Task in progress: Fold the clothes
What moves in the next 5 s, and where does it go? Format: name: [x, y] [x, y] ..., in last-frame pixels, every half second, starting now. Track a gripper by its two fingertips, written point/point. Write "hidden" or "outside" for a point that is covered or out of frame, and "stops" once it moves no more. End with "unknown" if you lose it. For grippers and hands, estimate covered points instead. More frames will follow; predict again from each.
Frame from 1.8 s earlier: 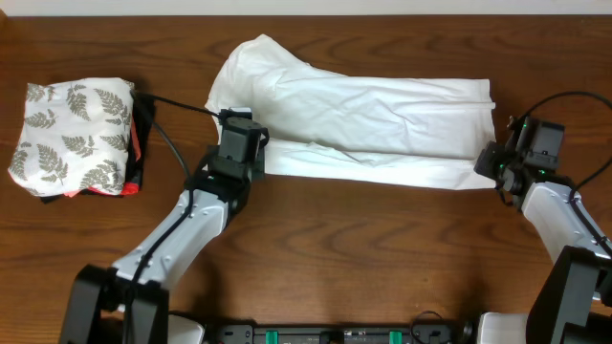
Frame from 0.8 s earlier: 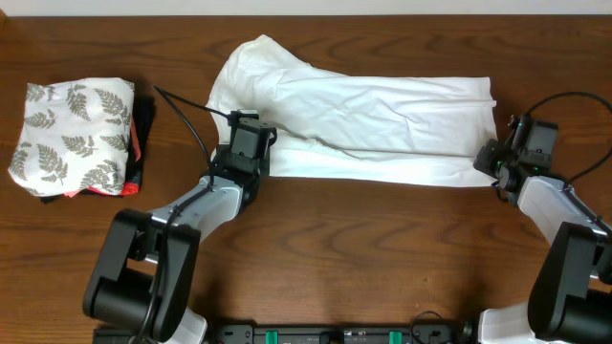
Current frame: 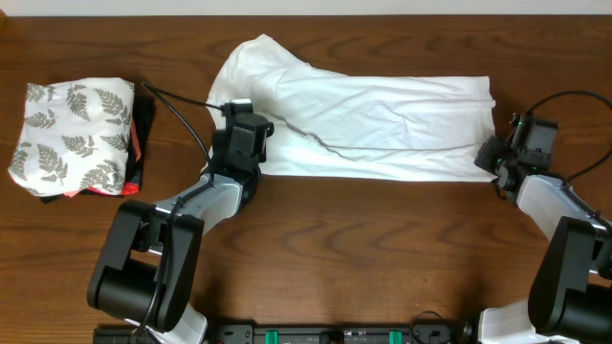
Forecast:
white T-shirt: [345, 120] [345, 120] [345, 120] [345, 120] [344, 120] [338, 118] [332, 117] stops
robot's left gripper: [225, 130]/[247, 128] [221, 116]/[244, 116] [257, 143]/[259, 143] [268, 131]/[270, 132] [263, 134]/[264, 134] [229, 131]/[230, 131] [232, 131]/[234, 131] [314, 157]/[315, 157] [325, 142]/[325, 142] [315, 151]/[316, 152] [318, 153]/[318, 153]
robot's right gripper: [487, 148]/[497, 153] [461, 144]/[467, 146] [429, 161]/[429, 161] [422, 170]/[422, 170] [445, 176]/[446, 176] [459, 173]/[459, 173] stops

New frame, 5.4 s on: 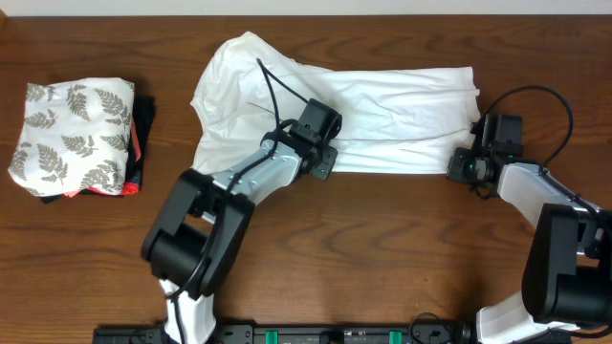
white T-shirt: [328, 116] [328, 116] [328, 116] [328, 116] [327, 112] [325, 108] [316, 108] [297, 112] stops
robot's left gripper: [320, 156]/[321, 156] [330, 121]/[330, 121] [304, 110]/[304, 110] [314, 141]/[315, 141] [326, 136]/[327, 136] [303, 126]/[304, 126] [288, 127]/[289, 127] [262, 133]/[271, 135] [257, 113]/[272, 117] [252, 121]/[269, 125] [249, 121]/[267, 125]
robot's right gripper: [458, 169]/[458, 169] [458, 169]/[458, 169] [453, 170]/[458, 171] [443, 156]/[448, 156] [436, 159]/[442, 160] [437, 159]/[443, 160] [442, 160]/[448, 161] [456, 161]/[463, 162] [450, 117]/[457, 117] [407, 140]/[413, 140] [420, 152]/[425, 152]

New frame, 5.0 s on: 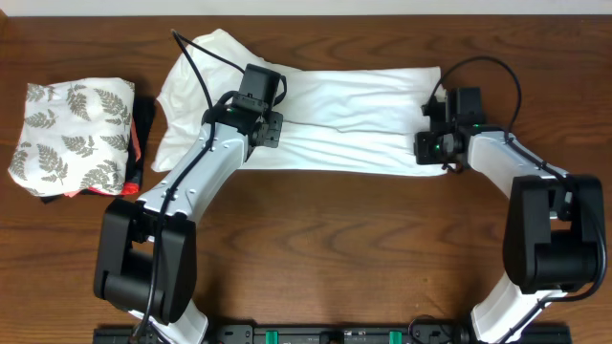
white T-shirt: [295, 114] [328, 120] [361, 127] [375, 130] [374, 140] [369, 148] stops
robot's left gripper: [249, 121]/[267, 125] [248, 121]/[267, 125] [246, 138]/[264, 142] [257, 153]/[274, 155] [254, 187]/[268, 189] [252, 202]/[263, 204] [239, 111]/[266, 115] [214, 89]/[238, 86] [232, 76]/[253, 74] [248, 93]/[252, 92] [246, 105]/[248, 105]
robot's right gripper: [420, 152]/[425, 152] [456, 152]/[464, 153] [491, 169]/[498, 172] [492, 171]/[498, 174] [492, 173]/[498, 175] [489, 176]/[497, 179] [502, 129]/[525, 138] [481, 106]/[516, 111] [476, 107]/[511, 112] [483, 109]/[509, 112] [491, 106]/[513, 112]

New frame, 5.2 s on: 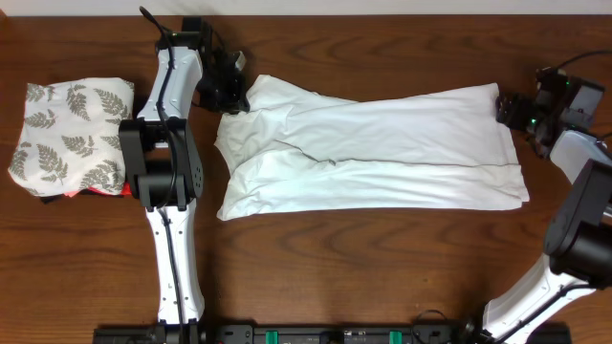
white T-shirt: [368, 152] [368, 152] [368, 152] [368, 152] [368, 153] [366, 154] [367, 155] [368, 158] [369, 162] [374, 168] [378, 176]
robot's left gripper: [245, 107]/[248, 107] [245, 107]/[247, 106] [244, 107]/[247, 106] [244, 107]/[247, 106] [247, 106]/[248, 106] [258, 102]/[258, 102] [257, 104]/[257, 104] [254, 106]/[255, 106] [250, 111]/[251, 110] [257, 122]/[258, 122] [235, 139]/[236, 139]
robot's right gripper: [498, 98]/[524, 106] [488, 92]/[511, 98] [485, 94]/[503, 99] [478, 93]/[493, 95] [485, 96]/[485, 96] [487, 111]/[487, 111] [487, 115]/[487, 115] [505, 114]/[505, 114] [509, 131]/[509, 131] [523, 135]/[523, 135] [537, 160]/[537, 160]

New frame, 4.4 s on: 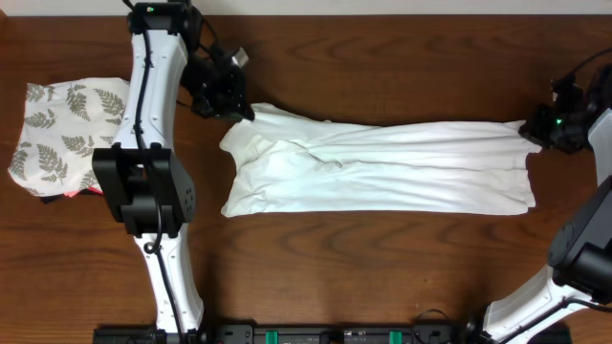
white T-shirt: [374, 166] [377, 175] [383, 178] [389, 182] [389, 182] [389, 182] [390, 183] [390, 185] stops
robot's left gripper: [253, 117]/[253, 117] [243, 133]/[243, 133] [230, 156]/[230, 156] [269, 132]/[270, 132] [286, 127]/[302, 130] [280, 139]/[299, 143] [300, 144]/[301, 144] [288, 151]/[289, 152] [282, 192]/[283, 193] stops
robot's right gripper: [523, 130]/[523, 130] [532, 157]/[532, 157] [543, 167]/[543, 167] [544, 168]/[544, 168] [544, 168]/[544, 168] [543, 168]/[543, 168] [543, 168]/[543, 168] [543, 167]/[543, 167] [542, 168]/[544, 168] [537, 164]/[550, 169] [546, 152]/[563, 165]

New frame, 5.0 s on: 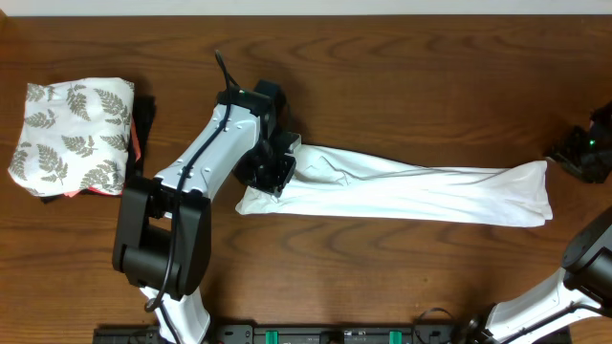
robot's left gripper: [280, 193]/[280, 194] [280, 193]/[280, 194] [280, 193]/[280, 194] [280, 192]/[281, 192] [280, 192]/[281, 192] [280, 192]/[281, 192] [283, 184]/[284, 184] [258, 173]/[268, 177] [250, 172]/[264, 177] [292, 129]/[299, 131] [325, 172]/[328, 173]
robot's right gripper: [546, 152]/[563, 165] [525, 159]/[539, 172] [527, 161]/[530, 164] [526, 178]/[529, 181] [545, 189]/[561, 200] [531, 165]/[548, 178] [478, 152]/[488, 157] [440, 171]/[451, 175] [441, 187]/[454, 191] stops

